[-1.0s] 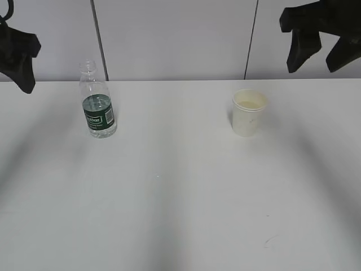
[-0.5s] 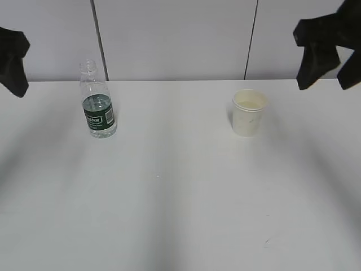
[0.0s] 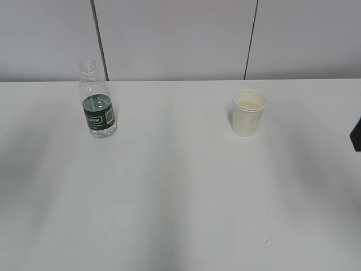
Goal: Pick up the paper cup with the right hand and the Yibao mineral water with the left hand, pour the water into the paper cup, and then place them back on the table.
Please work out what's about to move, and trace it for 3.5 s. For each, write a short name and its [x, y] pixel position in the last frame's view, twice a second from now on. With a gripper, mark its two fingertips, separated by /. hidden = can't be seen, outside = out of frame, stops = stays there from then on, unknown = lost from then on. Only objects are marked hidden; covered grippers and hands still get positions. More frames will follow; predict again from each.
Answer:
robot's right gripper: [357, 135]/outside outside outside stops

